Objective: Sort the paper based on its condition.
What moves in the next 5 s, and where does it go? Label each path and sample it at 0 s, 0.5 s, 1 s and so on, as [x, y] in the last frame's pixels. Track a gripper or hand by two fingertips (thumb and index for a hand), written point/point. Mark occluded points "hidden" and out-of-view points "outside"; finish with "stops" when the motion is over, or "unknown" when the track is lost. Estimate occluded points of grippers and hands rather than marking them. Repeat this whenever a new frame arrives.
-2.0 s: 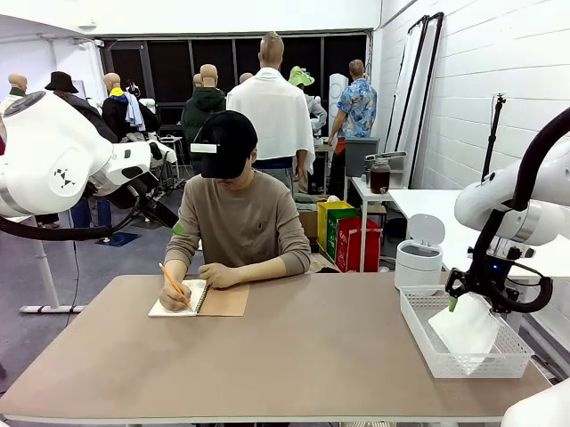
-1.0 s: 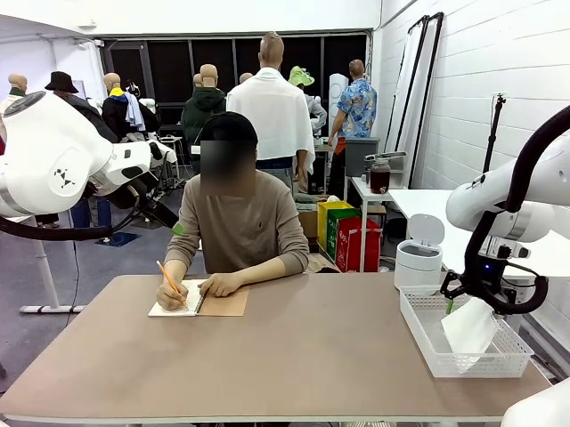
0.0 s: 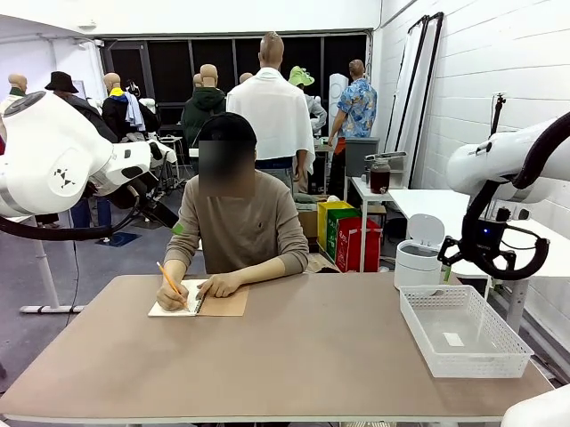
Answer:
flat white paper sheet: [484, 307] [477, 309] [470, 306] [470, 289] [466, 289] [460, 303] [460, 317] [460, 331] [460, 337] stops
hand on the left: [183, 297]/[182, 302] [182, 298]/[180, 303] [181, 298]/[179, 303] [182, 298]/[180, 303] [181, 298]/[180, 303] [180, 298]/[178, 303] [179, 298]/[176, 303] [177, 298]/[174, 303] [176, 298]/[173, 303] [174, 297]/[170, 303] [172, 296]/[167, 302]
robot's right gripper: [487, 293]/[447, 281] [481, 294]/[441, 283] [472, 286]/[433, 278] [469, 263]/[432, 262] [469, 261]/[432, 258] [463, 266]/[426, 259] [448, 268]/[412, 258] [418, 262]/[385, 255] [398, 261]/[369, 263] [385, 256]/[361, 260] [383, 254]/[359, 258]

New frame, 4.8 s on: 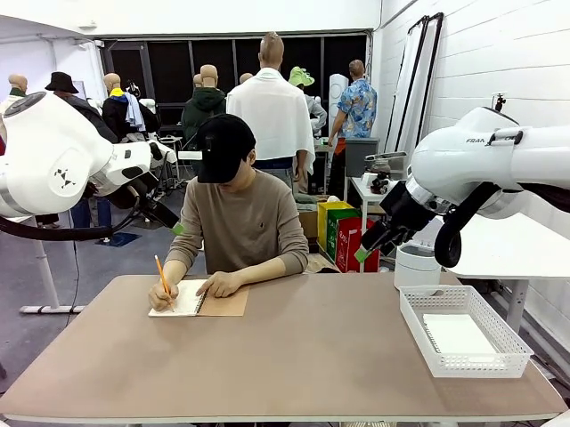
orange pencil: [165, 284] [162, 284] [159, 284] [156, 283] [154, 283] [151, 283] [150, 279] [149, 276] [195, 275] [224, 282] [251, 293]
hand on the left: [173, 296]/[168, 302] [170, 296]/[166, 302] [168, 296]/[163, 302] [165, 296]/[161, 302] [163, 296]/[159, 302] [160, 297]/[154, 303] [157, 292]/[150, 296] [153, 287]/[146, 290] [191, 278]/[183, 286] [188, 290]/[171, 294] [188, 302]/[177, 309]
hand on the right: [201, 284]/[197, 294] [203, 274]/[201, 283] [202, 278]/[194, 290] [202, 278]/[194, 290] [202, 278]/[194, 290] [202, 278]/[194, 290] [202, 278]/[194, 290] [202, 278]/[194, 290] [204, 271]/[206, 279] [223, 277]/[224, 284] [243, 288]/[252, 291]
robot's right gripper: [383, 254]/[359, 258] [383, 255]/[359, 259] [383, 255]/[359, 259] [376, 245]/[354, 251] [370, 233]/[347, 244] stops

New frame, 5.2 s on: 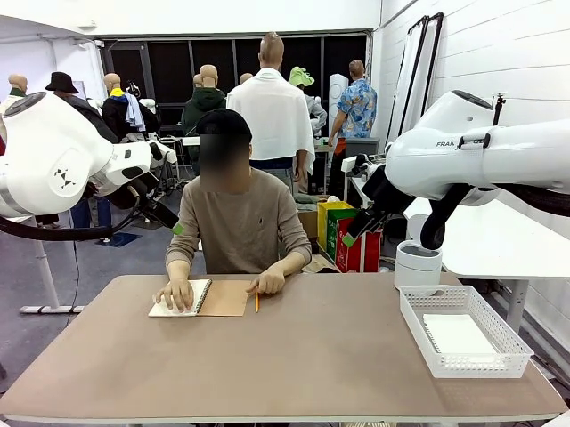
notebook page with pencil marks: [181, 297] [185, 295] [187, 290] [197, 271] [199, 262] [204, 272] [204, 267] [214, 247] [219, 253] [224, 257] [225, 255]
hand on the left: [191, 303]/[181, 310] [195, 300]/[189, 312] [200, 300]/[191, 310] [221, 272]/[212, 281] [225, 256]/[218, 264] [208, 280]/[199, 285] [215, 271]/[208, 276] [229, 243]/[223, 249] [223, 247]/[221, 254] [218, 250]/[220, 258] [215, 248]/[218, 255]
hand on the right: [248, 290]/[259, 292] [216, 294]/[213, 309] [209, 296]/[203, 312] [211, 296]/[205, 312] [211, 296]/[206, 311] [211, 296]/[206, 311] [211, 296]/[206, 311] [211, 296]/[206, 311] [221, 271]/[217, 285] [233, 248]/[227, 265] [239, 240]/[227, 264]

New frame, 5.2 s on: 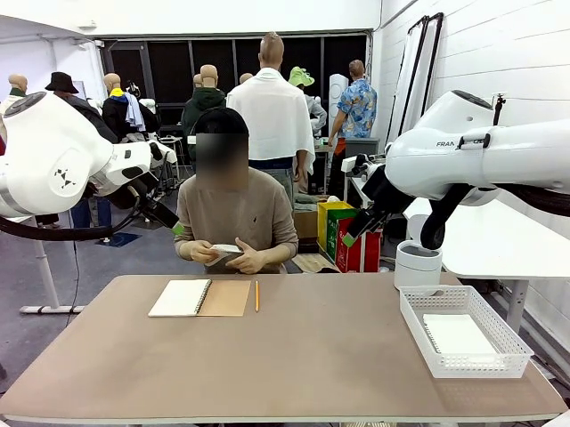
notebook page with pencil marks: [224, 254] [233, 246] [230, 243] [227, 242] [225, 244] [224, 248] [224, 249] [225, 247] [223, 251] [226, 278] [282, 339]
hand on the left: [213, 246]/[217, 254] [232, 234]/[238, 246] [230, 235]/[238, 243] [229, 232]/[228, 230] [226, 231]/[220, 232] [227, 233]/[229, 240] [222, 232]/[231, 256] [227, 233]/[237, 253] [228, 238]/[229, 248] [233, 265]/[228, 272] [245, 274]/[241, 280]
hand on the right: [237, 239]/[226, 263] [238, 235]/[224, 243] [235, 235]/[221, 244] [231, 238]/[220, 248] [229, 240]/[220, 251] [230, 241]/[219, 259] [226, 240]/[219, 252] [225, 232]/[221, 243] [241, 233]/[235, 242] [251, 248]/[251, 257] [253, 256]/[253, 264]

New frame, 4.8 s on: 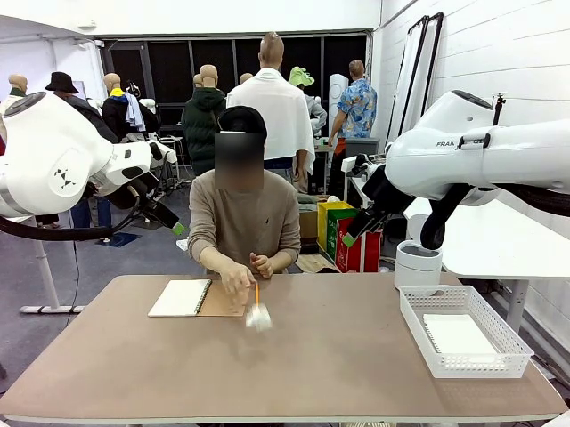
notebook page with pencil marks: [258, 318] [317, 372] [341, 392] stops
orange pencil: [257, 296] [257, 296] [257, 296] [257, 296] [257, 296] [257, 296] [256, 289] [202, 277] [168, 280] [171, 287] [172, 287]
hand on the left: [254, 280]/[246, 290] [232, 264]/[233, 264] [206, 257]/[207, 260] [196, 255]/[195, 264] [201, 252]/[202, 261] [226, 267]/[232, 268] [246, 279]/[254, 280] [206, 278]/[209, 283] [179, 286]/[179, 293] [184, 296]/[183, 302] [185, 298]/[183, 303]
hand on the right: [252, 255]/[253, 263] [255, 257]/[254, 264] [263, 259]/[261, 266] [297, 267]/[299, 275] [321, 273]/[328, 282] [319, 273]/[326, 282] [310, 275]/[316, 284] [295, 277]/[298, 286] [287, 278]/[288, 287] [254, 266]/[249, 276] [222, 267]/[215, 279]
robot's right gripper: [369, 231]/[347, 242] [369, 231]/[347, 242] [369, 231]/[347, 242] [369, 231]/[347, 242] [369, 231]/[347, 242] [367, 235]/[345, 246] [363, 272]/[341, 288] [360, 305]/[339, 326] [358, 318]/[337, 338] [358, 321]/[337, 341] [353, 341]/[333, 362]

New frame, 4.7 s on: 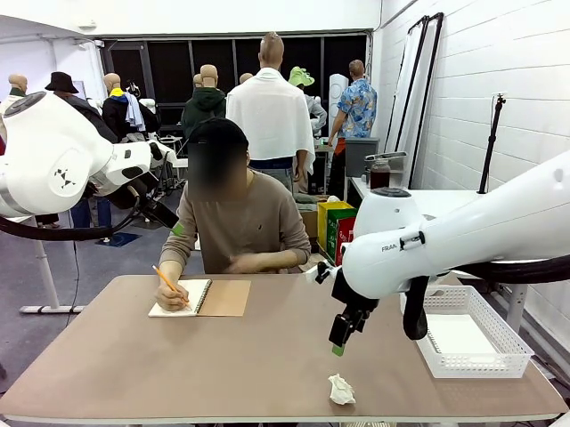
notebook page with pencil marks: [341, 390] [341, 390] [341, 390] [341, 390] [341, 390] [343, 389] [344, 388] [351, 371] [362, 332] [375, 262] [373, 254]
orange pencil: [172, 287] [172, 287] [172, 287] [173, 286] [169, 287] [168, 287] [168, 286] [164, 286] [159, 287] stops
hand on the left: [185, 298]/[183, 303] [185, 298]/[183, 303] [184, 298]/[182, 303] [184, 298]/[182, 303] [181, 298]/[179, 304] [180, 297]/[178, 304] [179, 297]/[176, 303] [175, 297]/[172, 303] [170, 297]/[167, 303] stops
hand on the right: [232, 259]/[224, 270] [216, 272]/[209, 285] [199, 286]/[194, 300] stops
robot's right gripper: [357, 329]/[337, 349] [351, 348]/[331, 370] [348, 360]/[330, 383] [347, 369]/[328, 393] [342, 376]/[324, 401] [345, 380]/[327, 403] [343, 383]/[331, 399] [344, 385]/[340, 391] [359, 329]/[354, 333] [373, 261]/[367, 264] [371, 257]/[365, 260]

